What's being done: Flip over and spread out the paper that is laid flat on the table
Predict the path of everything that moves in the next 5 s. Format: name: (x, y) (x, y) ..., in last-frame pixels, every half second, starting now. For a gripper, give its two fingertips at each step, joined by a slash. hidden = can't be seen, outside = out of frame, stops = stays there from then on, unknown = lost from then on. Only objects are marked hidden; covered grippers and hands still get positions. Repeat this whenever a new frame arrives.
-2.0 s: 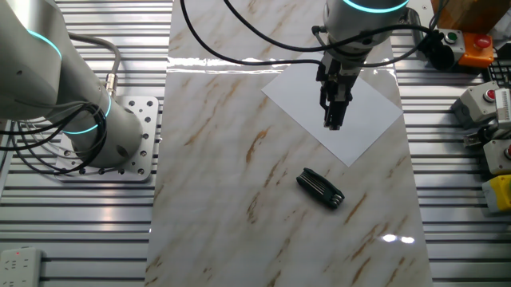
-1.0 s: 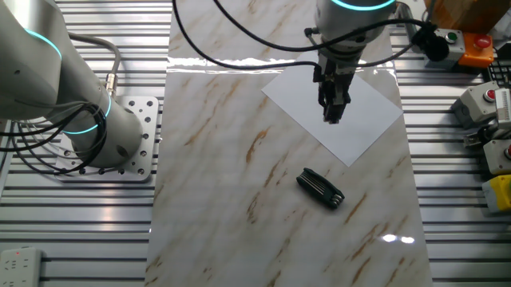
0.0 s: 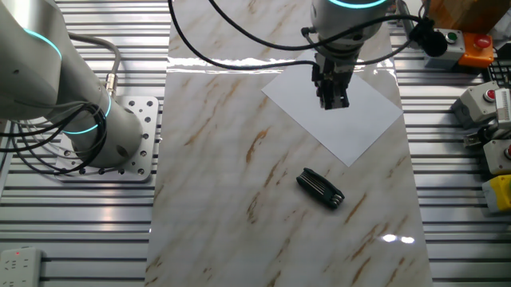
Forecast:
gripper: (325, 104)/(325, 104) (322, 100)/(322, 100) (324, 103)/(324, 103) (329, 99)/(329, 99) (337, 73)/(337, 73) (342, 63)/(342, 63) stops

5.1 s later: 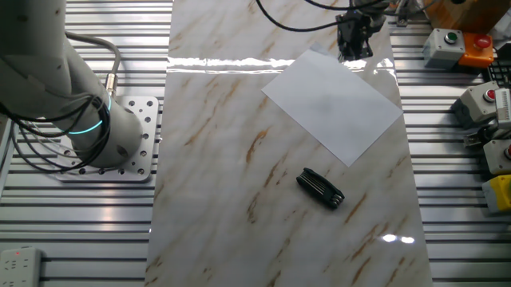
gripper: (341, 62)/(341, 62) (341, 63)/(341, 63) (337, 60)/(337, 60) (323, 53)/(323, 53) (326, 43)/(326, 43) (322, 43)/(322, 43) (322, 42)/(322, 42) (319, 43)/(319, 43) (318, 39)/(318, 45) stops

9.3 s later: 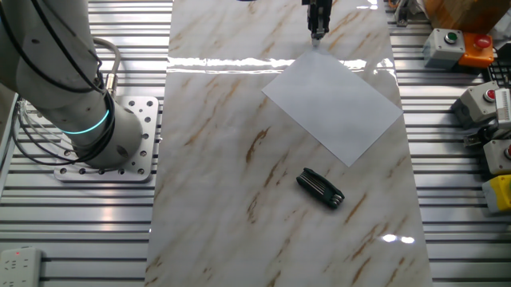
white paper sheet: (332, 103) (330, 94) (328, 84) (323, 73) (321, 69) (324, 60) (327, 51) (329, 42) (333, 35) stops
gripper: (316, 46)/(316, 46) (316, 38)/(316, 38) (314, 26)/(314, 26) (309, 9)/(309, 9) (308, 8)/(308, 8) outside outside outside outside stops

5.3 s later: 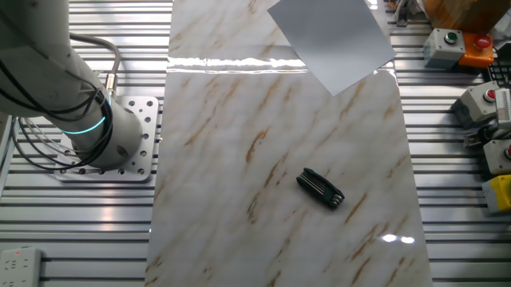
white paper sheet: (331, 32) (333, 32) (336, 31) (337, 31) (338, 30) (340, 26) (342, 19) (345, 13) (346, 6) stops

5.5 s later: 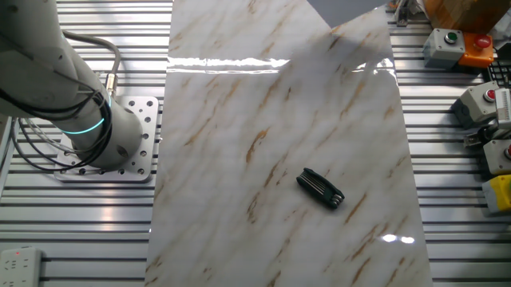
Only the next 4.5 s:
white paper sheet: (343, 2) (342, 3) (340, 4) (340, 4) (343, 3) (343, 2) (334, 3) (325, 3) (320, 4) (319, 4)

